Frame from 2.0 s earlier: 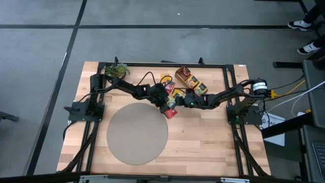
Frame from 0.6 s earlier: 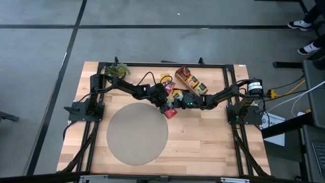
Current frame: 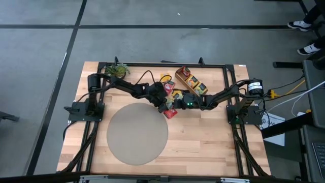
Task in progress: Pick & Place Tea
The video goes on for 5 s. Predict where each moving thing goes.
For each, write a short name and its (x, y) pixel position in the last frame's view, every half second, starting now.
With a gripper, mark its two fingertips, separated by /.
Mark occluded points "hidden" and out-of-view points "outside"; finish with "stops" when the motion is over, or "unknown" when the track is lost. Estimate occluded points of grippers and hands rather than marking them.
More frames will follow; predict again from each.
light green tea bag: (169, 103) (166, 110) (163, 105) (161, 101) (161, 99) (161, 98) (160, 100) (159, 107) (159, 114) (161, 115) (163, 119)
robot's left gripper: (168, 109)/(169, 110) (163, 100)/(164, 102) (154, 97)/(155, 97) (153, 99)/(154, 100) (156, 98)/(156, 99) (158, 98)/(159, 99) (159, 99)/(159, 99) (155, 109)/(155, 109) (159, 112)/(159, 112) stops
robot's right gripper: (173, 104)/(173, 104) (171, 110)/(171, 110) (169, 106)/(169, 106) (167, 102)/(167, 102) (167, 100)/(167, 100) (167, 99)/(167, 99) (167, 99)/(167, 99) (167, 108)/(168, 108) (163, 109)/(164, 107) (163, 109)/(163, 109) (163, 112)/(163, 112)

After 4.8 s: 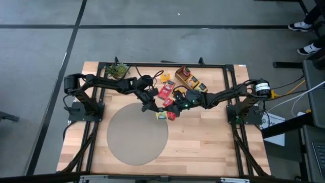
light green tea bag: (161, 115) (166, 124) (177, 113) (188, 101) (199, 89) (197, 89) (196, 89) stops
robot's left gripper: (159, 112)/(159, 112) (158, 113)/(158, 114) (160, 109)/(160, 111) (161, 108)/(161, 110) (161, 106)/(161, 109) (161, 107)/(161, 109) (161, 104)/(161, 107) (161, 104)/(161, 107) (165, 100)/(165, 102) (169, 99)/(171, 100) (167, 97)/(169, 98)
robot's right gripper: (163, 109)/(163, 109) (167, 118)/(167, 118) (189, 98)/(189, 97) (204, 88)/(204, 88) (204, 85)/(204, 85) (201, 84)/(201, 84) (201, 86)/(203, 86) (201, 85)/(204, 84) (184, 92)/(187, 91) (181, 98)/(181, 98) (178, 104)/(178, 104)

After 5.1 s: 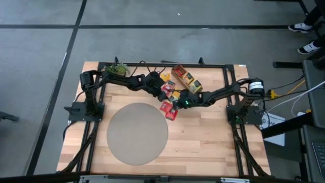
robot's left gripper: (167, 97)/(168, 99) (166, 100)/(167, 101) (165, 100)/(167, 102) (165, 96)/(166, 97) (162, 92)/(163, 94) stops
robot's right gripper: (176, 105)/(177, 105) (176, 102)/(176, 102) (182, 90)/(182, 90) (175, 81)/(175, 81) (175, 76)/(175, 76) (178, 73)/(178, 73) (182, 65)/(182, 65) (177, 69)/(177, 69) (176, 76)/(176, 76) (179, 74)/(179, 74) (182, 72)/(182, 72)

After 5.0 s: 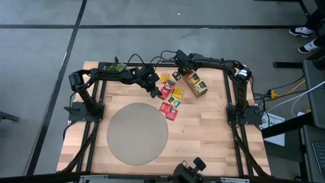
robot's left gripper: (161, 93)/(162, 95) (161, 93)/(162, 95) (161, 93)/(162, 95) (161, 93)/(162, 95) (161, 93)/(162, 95) (161, 93)/(162, 95) (161, 93)/(162, 95) (163, 98)/(164, 100) (165, 98)/(167, 100) (166, 100)/(167, 101) (162, 103)/(164, 104)
robot's right gripper: (182, 72)/(182, 72) (183, 71)/(183, 71) (182, 73)/(182, 73) (186, 72)/(186, 72) (188, 66)/(189, 66) (194, 66)/(194, 66) (187, 69)/(187, 69) (181, 97)/(181, 97) (178, 103)/(178, 103) (177, 106)/(178, 106) (175, 106)/(175, 106)

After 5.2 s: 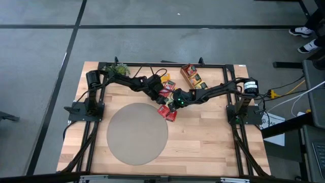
light green tea bag: (170, 101) (166, 102) (162, 103) (156, 107) (151, 111) (156, 109) (157, 110) (168, 107) (185, 92) (194, 79) (194, 76)
red tea bag: (164, 111) (160, 112) (156, 113) stops
robot's left gripper: (163, 103)/(165, 105) (165, 103)/(165, 103) (159, 103)/(159, 103) (150, 106)/(150, 106) (148, 110)/(148, 110) (152, 106)/(152, 106) (152, 106)/(152, 106) (151, 105)/(151, 108) (156, 102)/(156, 105) (158, 97)/(158, 101) (159, 96)/(159, 99)
robot's right gripper: (175, 106)/(175, 106) (174, 106)/(174, 106) (167, 108)/(168, 108) (156, 108)/(157, 106) (153, 106)/(154, 104) (155, 107)/(155, 105) (155, 106)/(155, 106) (164, 107)/(164, 107) (188, 85)/(188, 85) (200, 79)/(200, 79) (200, 75)/(200, 75)

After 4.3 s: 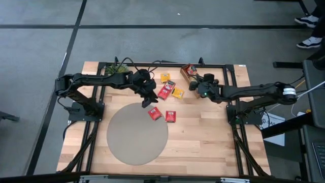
light green tea bag: (194, 81) (194, 77) (194, 74) (194, 71) (194, 69) (194, 72) (199, 82) (200, 86) (200, 88) (200, 88) hidden
robot's right gripper: (197, 77)/(198, 77) (201, 77)/(201, 77) (197, 72)/(197, 72) (196, 73)/(196, 73) (198, 67)/(198, 67) (195, 70)/(195, 70) (201, 82)/(201, 82) (203, 85)/(203, 85) (200, 86)/(200, 86) (198, 87)/(201, 86) (197, 83)/(200, 82)

